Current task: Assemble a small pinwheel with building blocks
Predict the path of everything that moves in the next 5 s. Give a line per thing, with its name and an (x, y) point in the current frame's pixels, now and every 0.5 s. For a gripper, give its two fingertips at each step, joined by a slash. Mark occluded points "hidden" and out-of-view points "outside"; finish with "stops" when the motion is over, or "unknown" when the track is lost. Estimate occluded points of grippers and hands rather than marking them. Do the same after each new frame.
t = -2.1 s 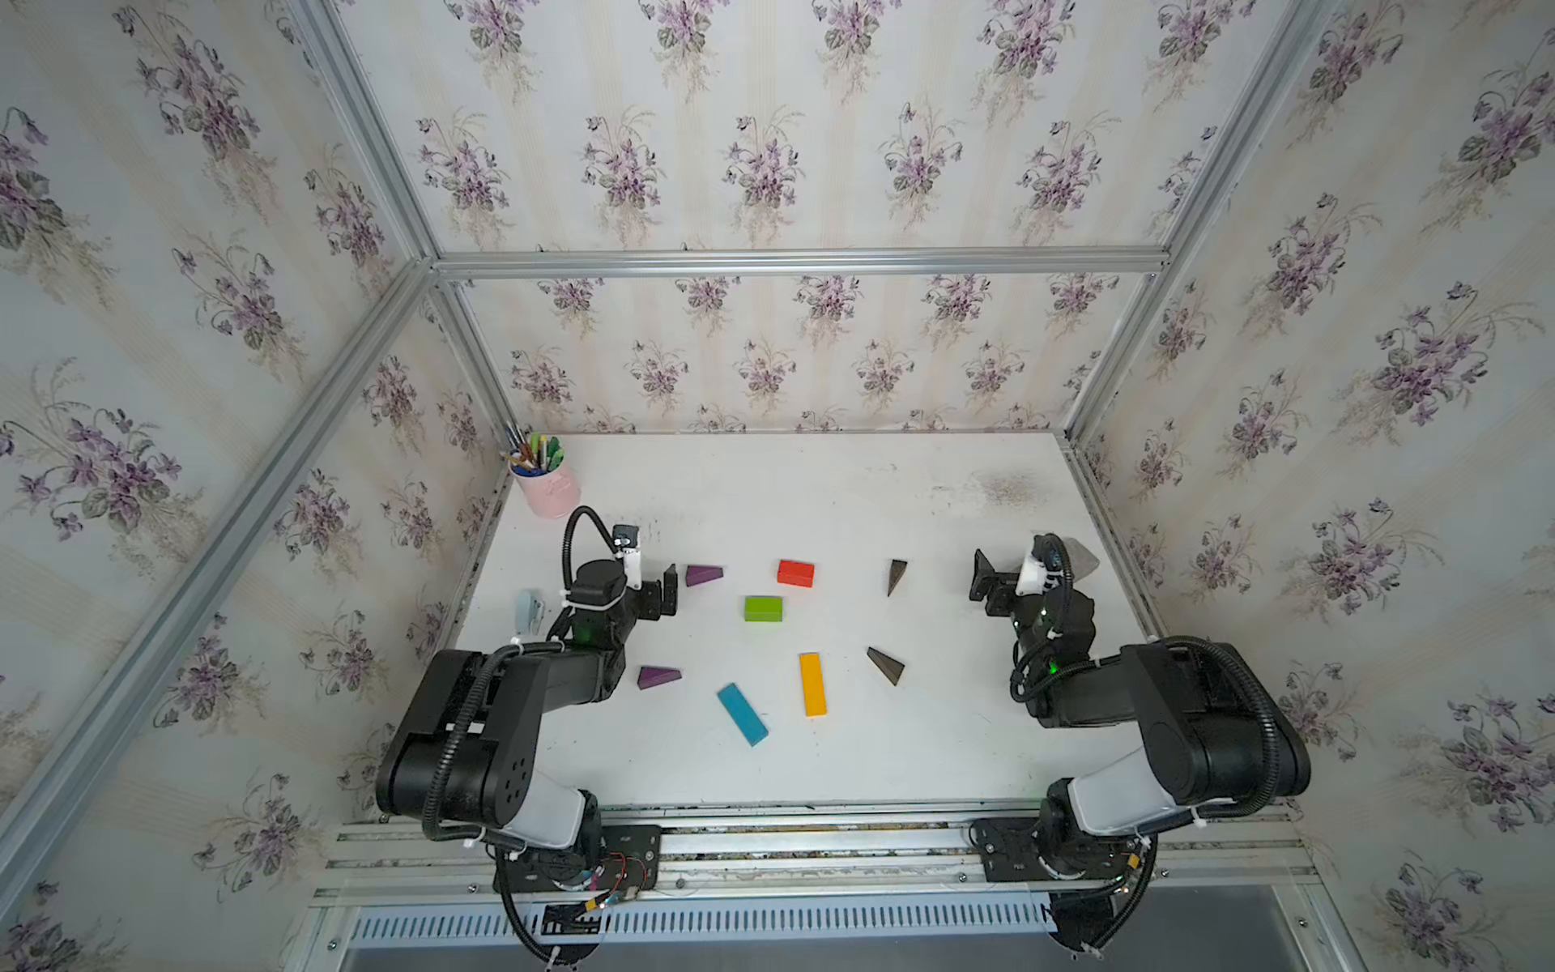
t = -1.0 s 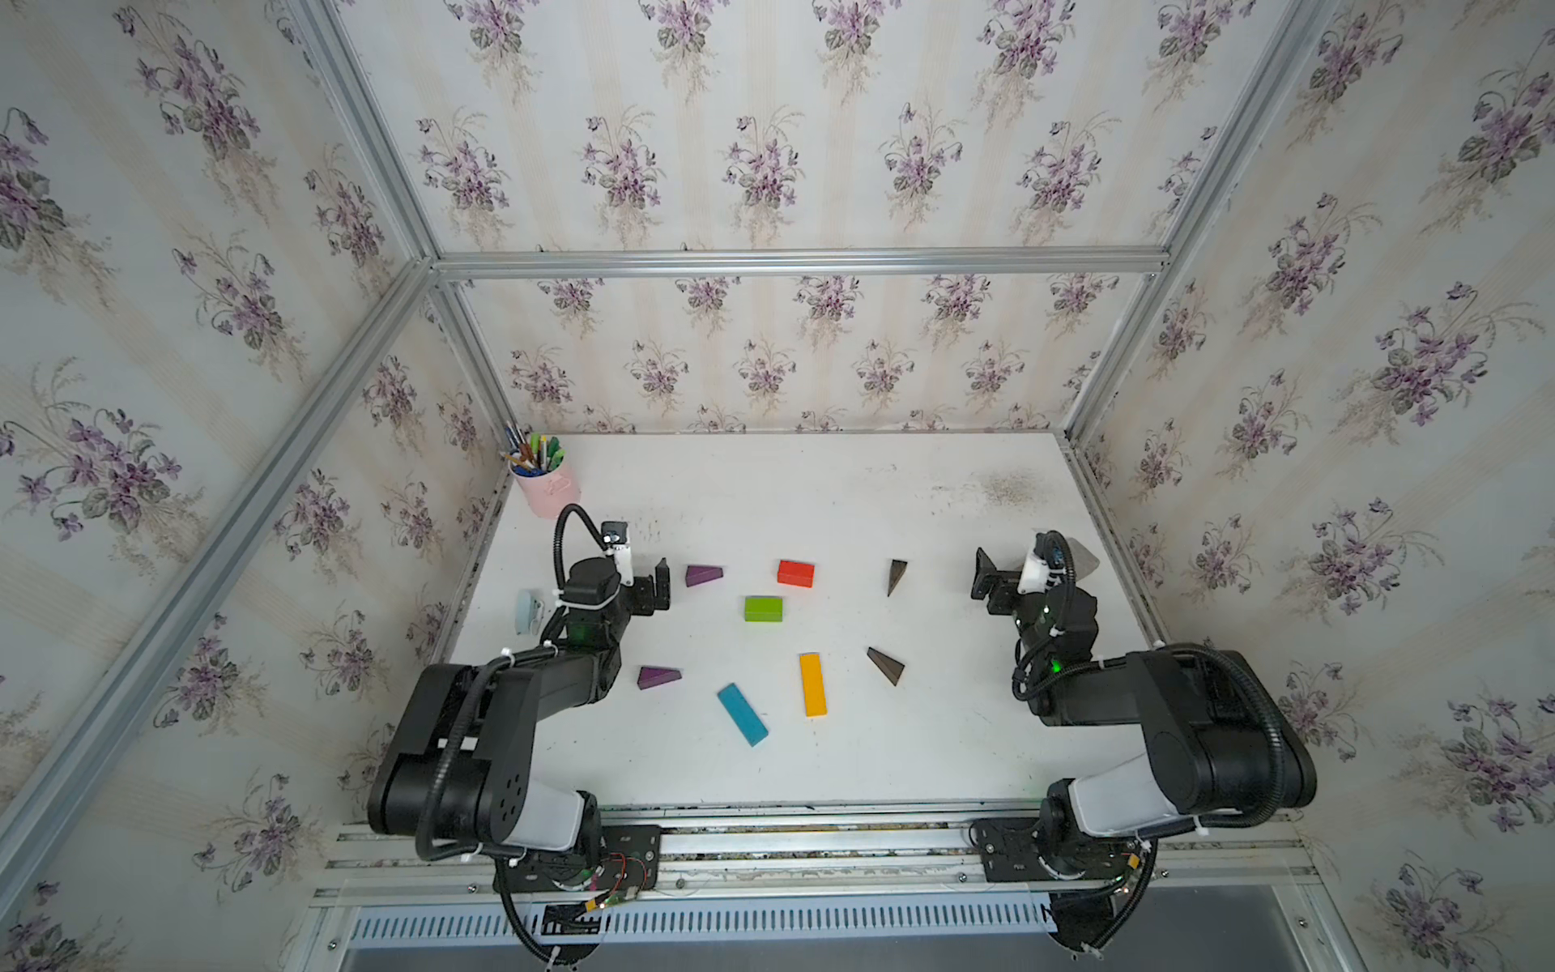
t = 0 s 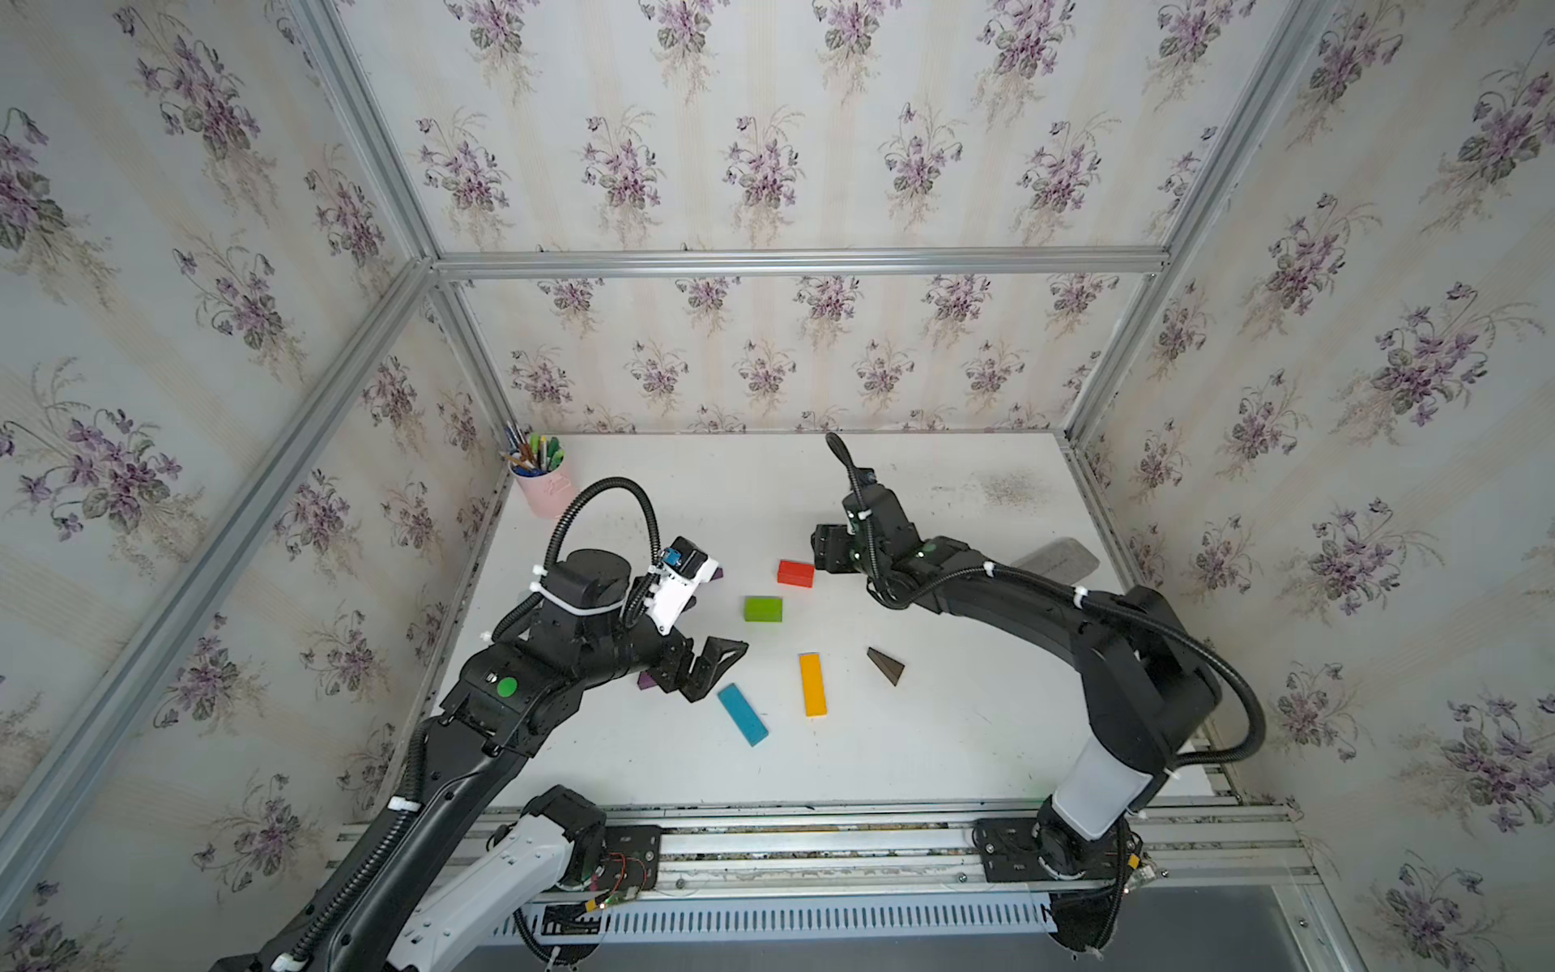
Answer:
red rectangular block: (794, 573) hidden hidden hidden hidden hidden hidden hidden (794, 532) stops
left gripper: (748, 644)/(719, 642) (730, 638)/(702, 640) (724, 634)/(695, 639) (724, 634)/(695, 639) (723, 633)/(694, 638) (719, 629)/(692, 634) (717, 627)/(690, 632) (709, 623)/(682, 632) (692, 632)/(660, 652) stops
right gripper: (814, 532)/(816, 559) (785, 546)/(788, 574) (781, 563)/(784, 589) (786, 563)/(789, 588) (781, 538)/(784, 563) (777, 526)/(779, 551) (773, 529)/(776, 558) (762, 554)/(767, 588) (739, 585)/(744, 618) (742, 594)/(747, 625) (746, 600)/(751, 629)

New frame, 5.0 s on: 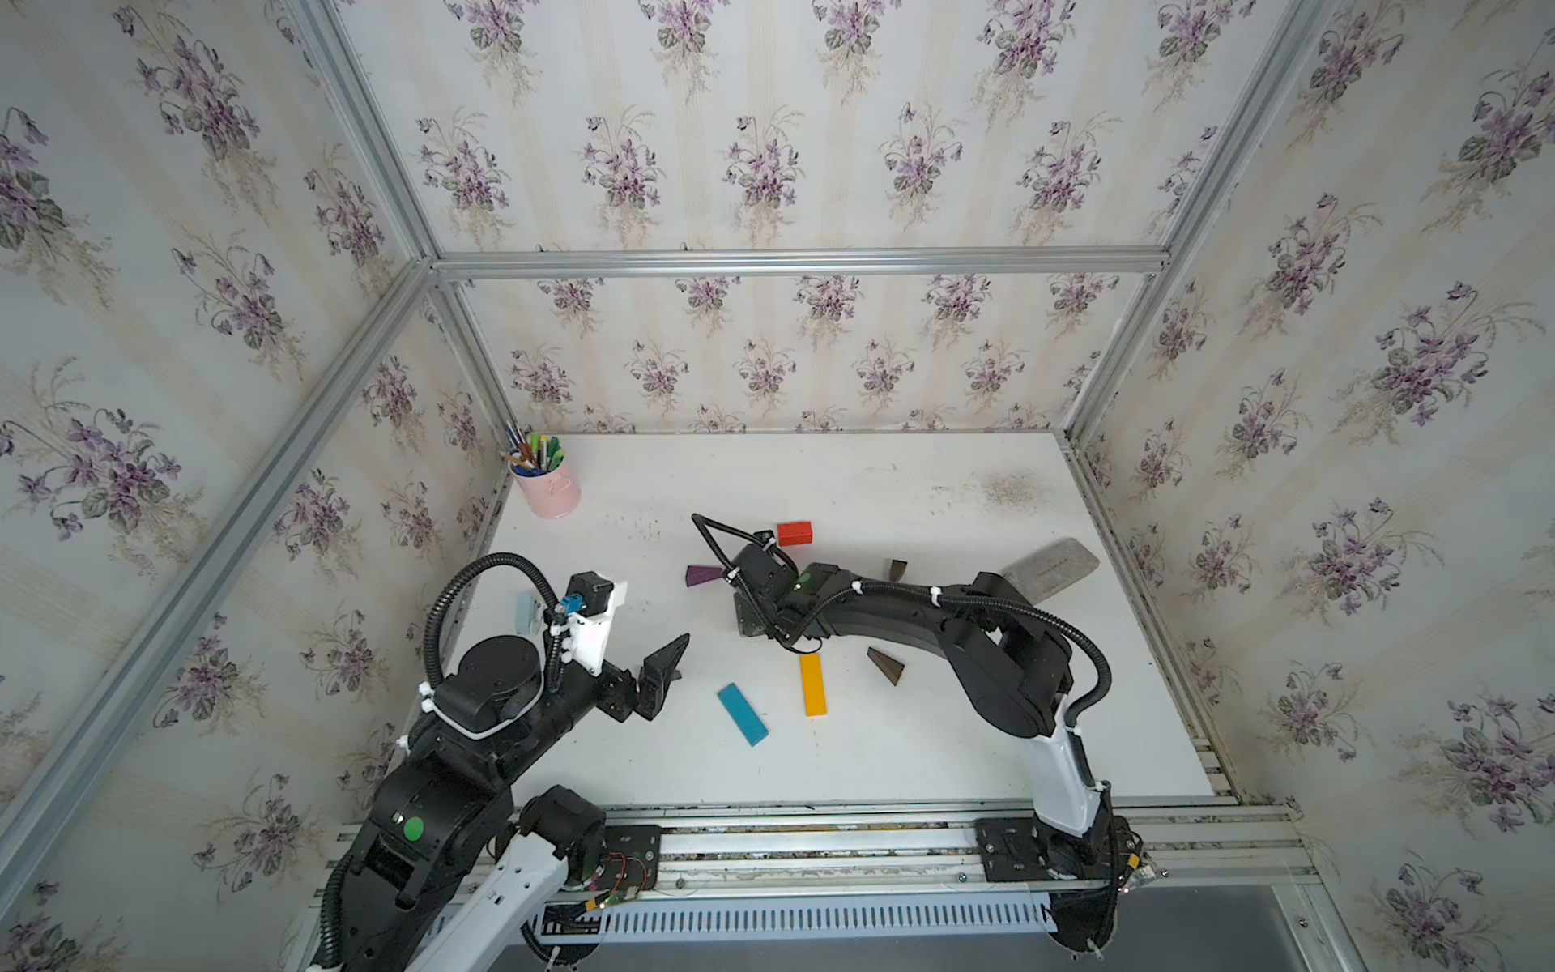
left gripper: (690, 632)/(656, 654) (693, 630)/(660, 649) (696, 628)/(665, 645) (697, 627)/(666, 644) (697, 627)/(666, 644) (697, 627)/(666, 644) (697, 627)/(666, 644) (697, 627)/(666, 644) (697, 627)/(666, 644) (700, 627)/(669, 642) (708, 619)/(679, 632)
right gripper: (746, 600)/(751, 629) (763, 587)/(767, 614) (780, 574)/(783, 599) (785, 560)/(788, 584) (782, 551)/(785, 575) (782, 544)/(785, 569) (782, 540)/(785, 565) (782, 539)/(785, 564) (778, 539)/(781, 568) (775, 534)/(779, 567) (786, 537)/(795, 571)

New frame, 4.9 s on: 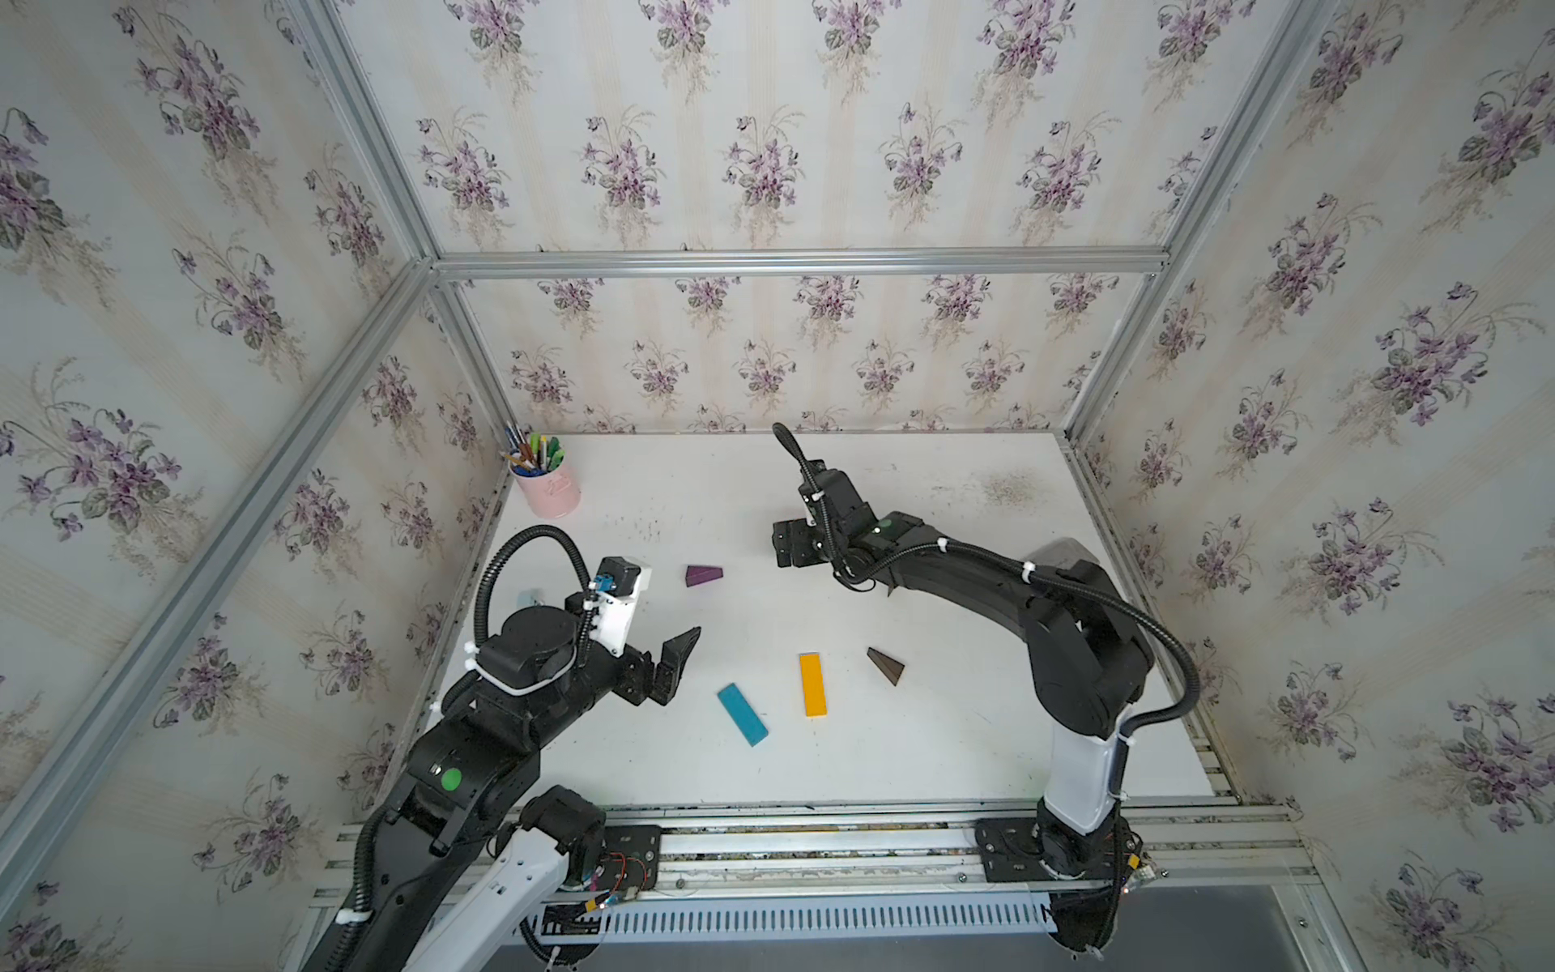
purple wedge block: (702, 573) hidden (702, 573) (702, 573) (702, 573) (702, 573) (702, 573) (702, 573) (703, 572) (711, 560) (736, 552)
left gripper: (702, 627)/(673, 639) (722, 597)/(696, 613) (712, 579)/(694, 589) (709, 564)/(688, 582) (704, 559)/(688, 578) (701, 559)/(689, 579) (699, 561)/(691, 582) (697, 563)/(694, 583) (697, 562)/(696, 581) (704, 552)/(704, 569) (728, 545)/(730, 562)
right gripper: (775, 527)/(780, 561) (818, 562)/(835, 598) (836, 591)/(867, 632) (837, 596)/(874, 643) (833, 594)/(872, 642) (833, 596)/(872, 644) (832, 599)/(870, 646) (831, 600)/(870, 646) (831, 600)/(870, 646) (836, 592)/(871, 640) (858, 576)/(886, 624)

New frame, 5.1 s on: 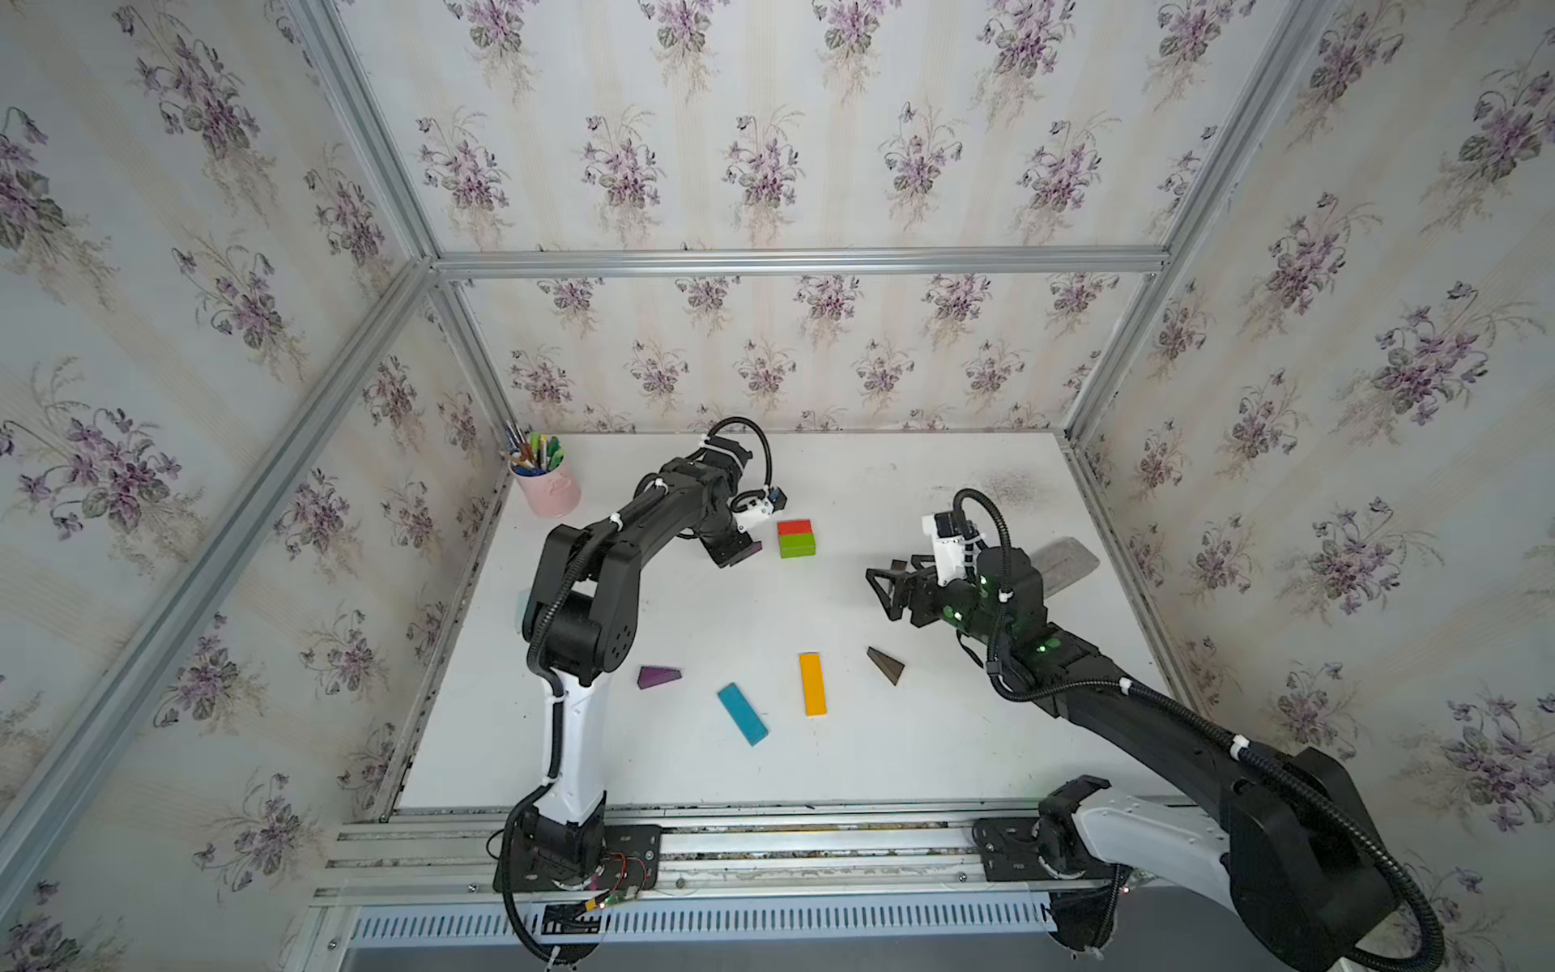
left gripper: (736, 544)/(739, 561) (746, 544)/(748, 561) (751, 544)/(753, 561) (751, 546)/(753, 563) (753, 547)/(755, 564) (753, 544)/(753, 566) (763, 546)/(751, 570) (730, 582)/(704, 612) (689, 648)/(650, 675) (667, 704)/(624, 725) (677, 686)/(636, 706)

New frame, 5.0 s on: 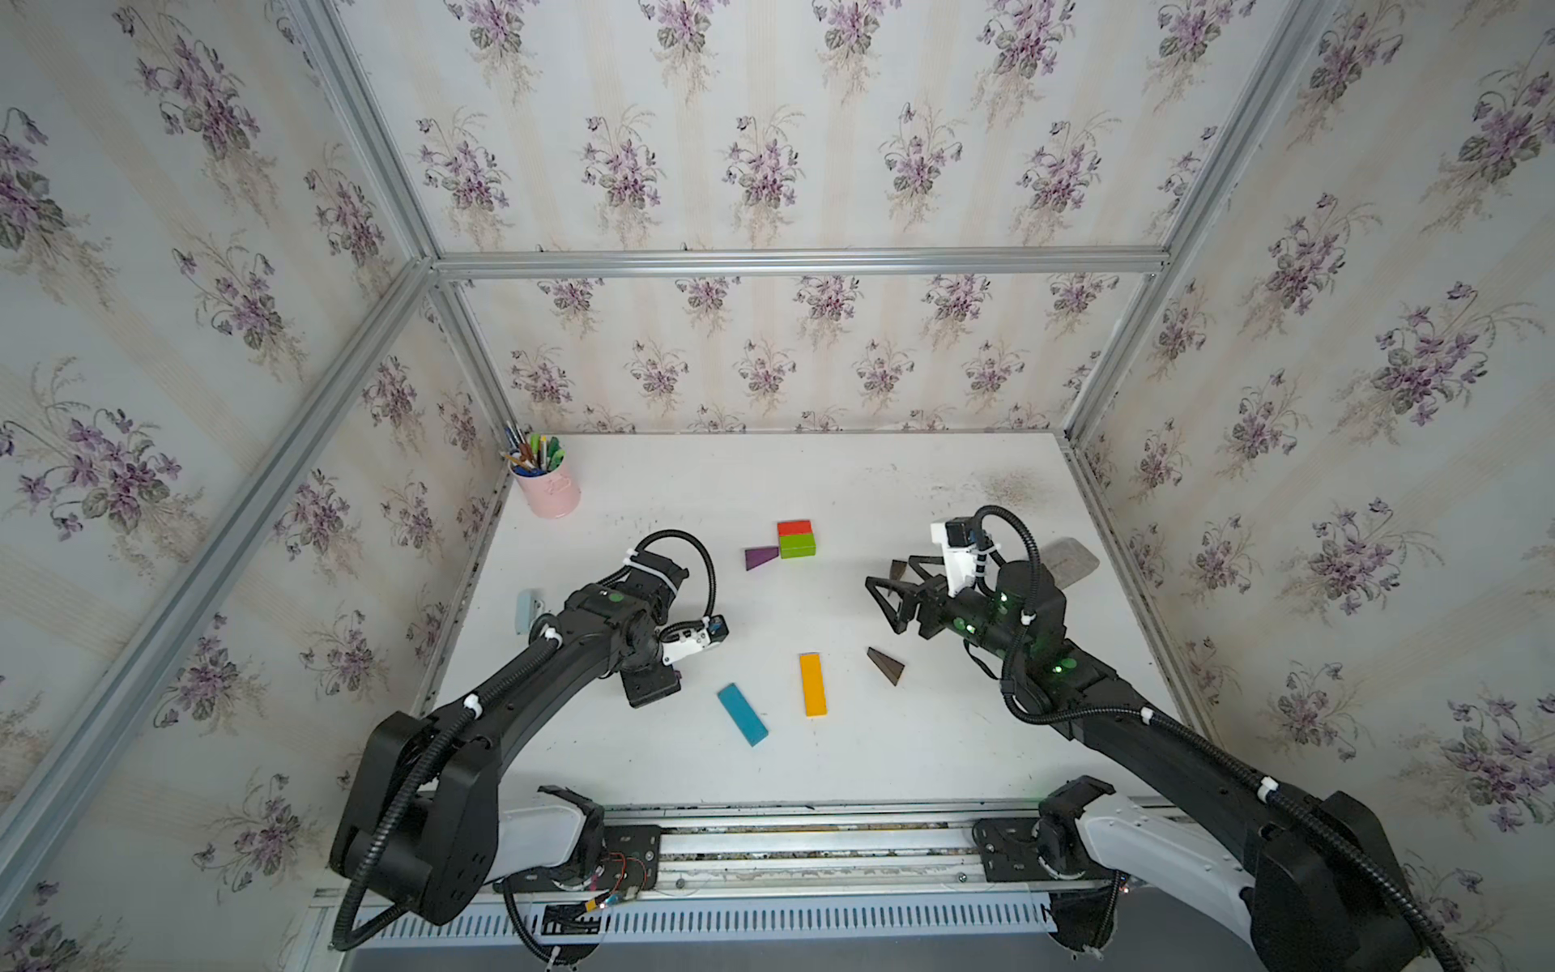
purple wedge block: hidden hidden hidden (656, 676) (656, 676) (656, 676) (656, 675) (660, 667) (664, 652) (676, 590) (718, 514)
left gripper: (678, 685)/(637, 705) (675, 679)/(637, 697) (673, 677)/(637, 697) (673, 675)/(639, 695) (671, 673)/(639, 693) (670, 673)/(641, 692) (668, 673)/(644, 690) (669, 667)/(645, 685) (671, 652)/(647, 671) (678, 590)/(654, 609) (716, 511)/(696, 526)
right gripper: (867, 578)/(899, 632) (867, 578)/(899, 632) (867, 578)/(899, 632) (867, 578)/(899, 632) (867, 578)/(899, 632) (867, 578)/(899, 632) (867, 578)/(899, 632) (867, 578)/(899, 632) (868, 577)/(899, 630) (869, 553)/(901, 604) (860, 540)/(891, 586)

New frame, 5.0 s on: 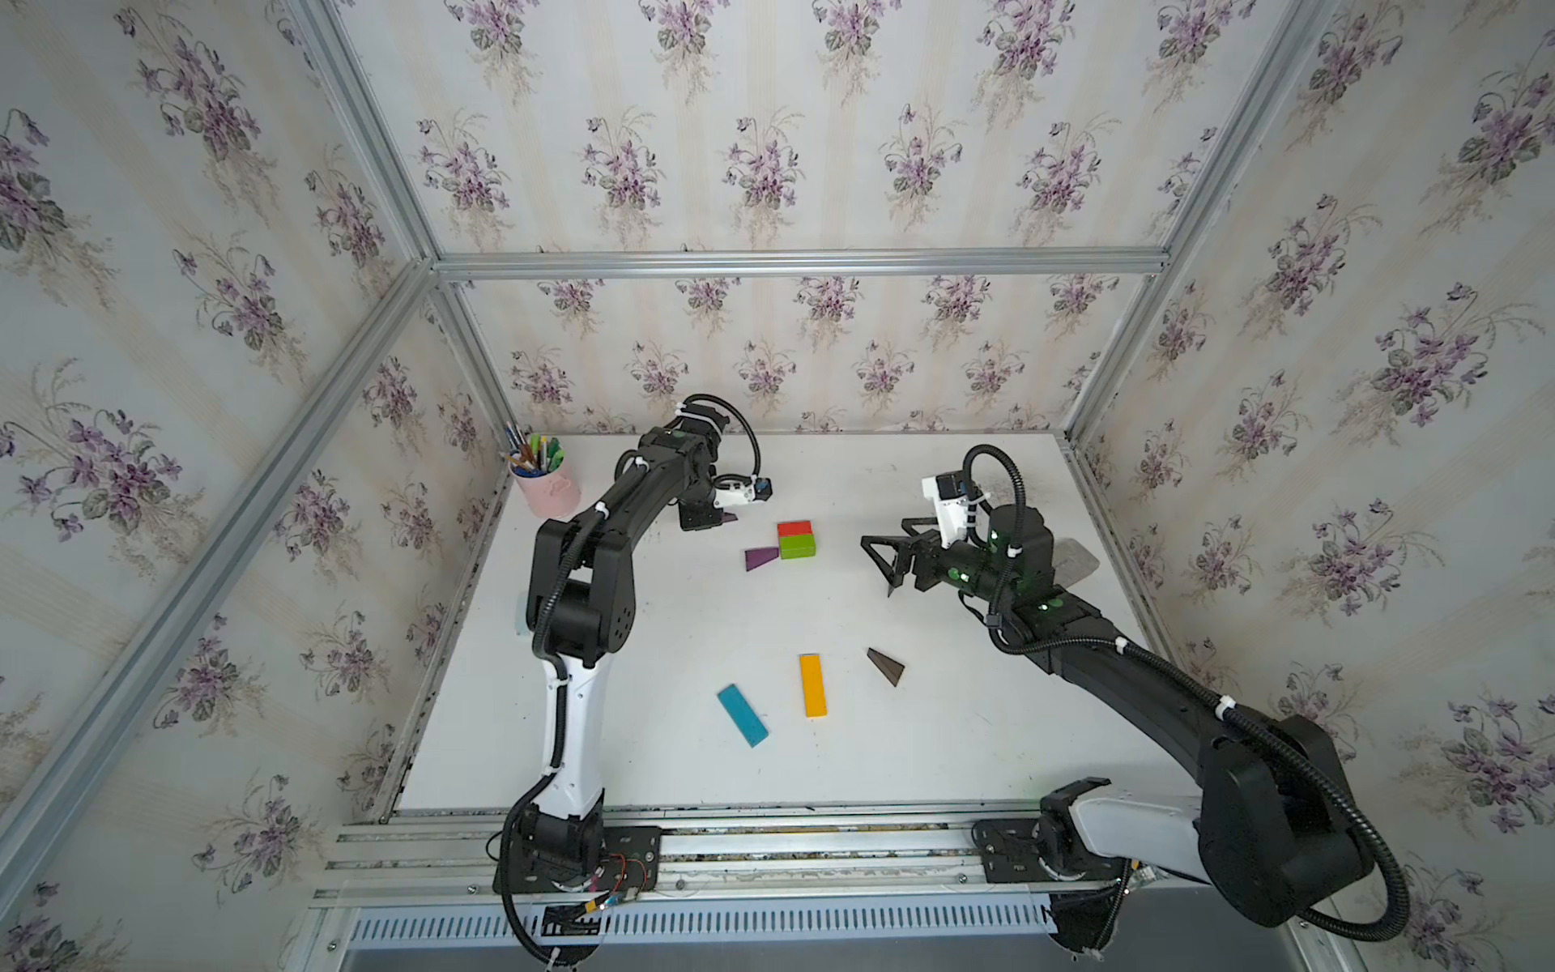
purple wedge block: (717, 515) (734, 496) (743, 501) (748, 507) (757, 513) stops
left gripper: (714, 513)/(695, 527) (731, 493)/(717, 505) (741, 498)/(729, 510) (741, 500)/(731, 514) (747, 505)/(738, 520) (753, 505)/(743, 520) (751, 505)/(740, 520) stops

